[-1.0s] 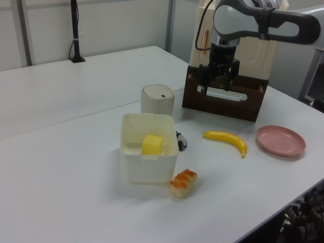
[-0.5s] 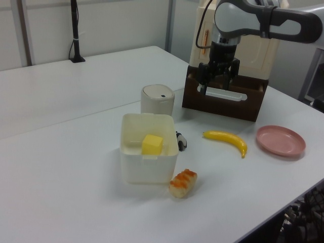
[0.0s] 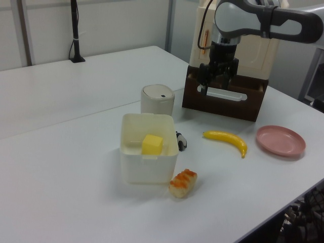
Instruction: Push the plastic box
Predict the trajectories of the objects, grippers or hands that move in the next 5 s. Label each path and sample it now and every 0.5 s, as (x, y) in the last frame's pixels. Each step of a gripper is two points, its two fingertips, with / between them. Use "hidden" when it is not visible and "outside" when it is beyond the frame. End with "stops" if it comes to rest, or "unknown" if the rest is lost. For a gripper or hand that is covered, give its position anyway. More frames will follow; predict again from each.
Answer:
translucent plastic box: (149, 148) (149, 148) (149, 148) (149, 148) (148, 148) (140, 147) (128, 146) (121, 146) stops
yellow cube: (152, 146) (152, 146) (152, 146) (152, 146) (152, 146) (147, 145) (136, 144) (129, 143) stops
gripper: (224, 89)/(204, 94) (216, 103)/(206, 113) (203, 112)/(202, 125) (189, 125)/(188, 139) (184, 133)/(184, 147) (172, 129)/(172, 144) (159, 133)/(159, 148) (152, 128)/(151, 144) (185, 116)/(185, 130) (224, 98)/(221, 109) (228, 92)/(211, 99)

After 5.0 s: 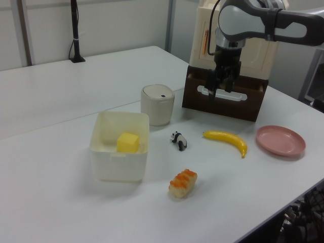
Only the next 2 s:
gripper: (228, 92)/(212, 100) (226, 90)/(206, 96) (225, 92)/(205, 97) (221, 86)/(201, 89) (221, 84)/(201, 87)

